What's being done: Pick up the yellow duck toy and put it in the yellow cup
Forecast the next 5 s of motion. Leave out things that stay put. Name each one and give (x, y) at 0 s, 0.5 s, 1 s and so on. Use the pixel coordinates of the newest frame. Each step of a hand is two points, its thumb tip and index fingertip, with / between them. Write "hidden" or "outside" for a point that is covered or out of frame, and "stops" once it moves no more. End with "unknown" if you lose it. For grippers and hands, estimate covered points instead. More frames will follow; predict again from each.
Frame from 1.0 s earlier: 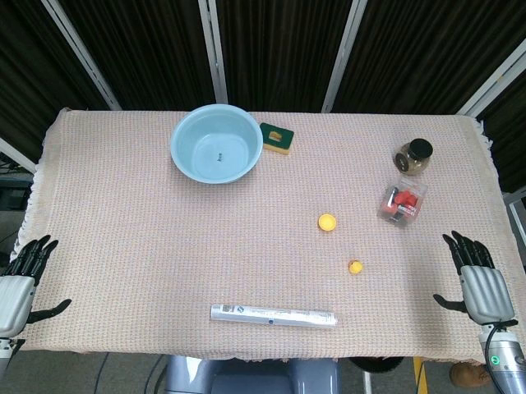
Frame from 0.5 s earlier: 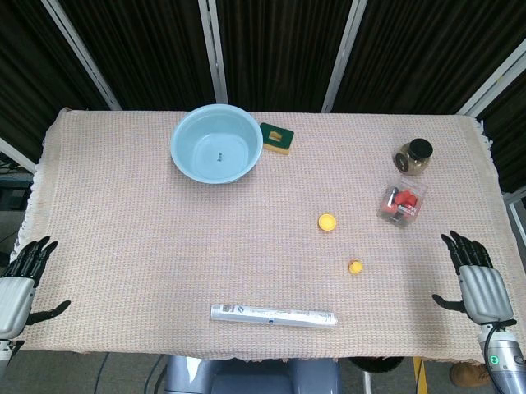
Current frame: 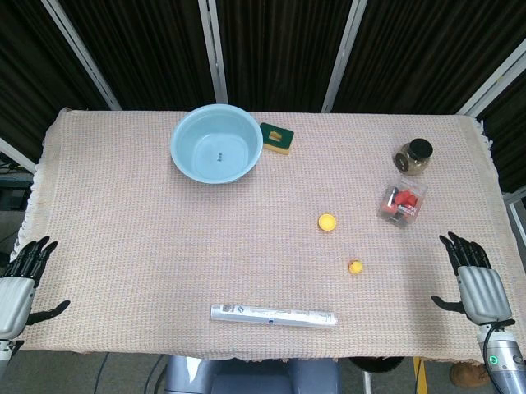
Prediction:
yellow duck toy: (355, 267) (355, 267) (355, 267) (355, 267) (355, 267) (355, 267) (355, 267) (355, 265) (354, 264) (349, 261) (335, 249)
right robot hand: (431, 296)/(440, 236) (420, 296)/(421, 236) (379, 290)/(377, 239) (359, 284)/(355, 242) (359, 281)/(356, 250) (358, 279)/(357, 251) (354, 277)/(352, 253) (353, 273)/(353, 257) (351, 271)/(352, 257) (346, 268)/(347, 255) (333, 257)/(333, 244)

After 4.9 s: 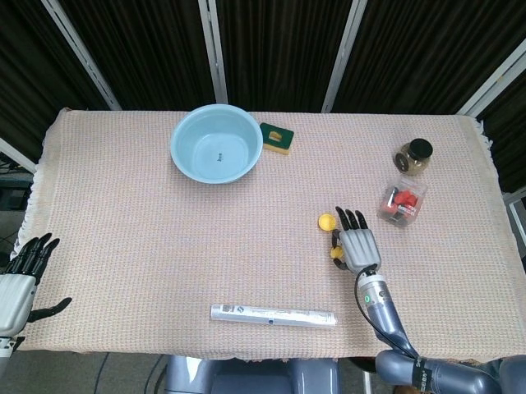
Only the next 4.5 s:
yellow duck toy: (337, 252) (329, 239) (326, 232) (327, 228) (326, 225) (325, 222) (326, 218) stops
left robot hand: (71, 299)/(59, 239) (73, 299)/(62, 240) (75, 301)/(65, 241) (76, 301)/(67, 241) (77, 301)/(68, 241) (79, 302)/(71, 242) (81, 304)/(74, 243) stops
right robot hand: (334, 259)/(334, 246) (327, 245)/(326, 233) (325, 238)/(324, 226) (325, 234)/(324, 221) (324, 231)/(323, 218) (322, 229)/(322, 216) (323, 225)/(322, 211) (325, 227)/(321, 208) (329, 222)/(324, 204) (330, 222)/(324, 200)

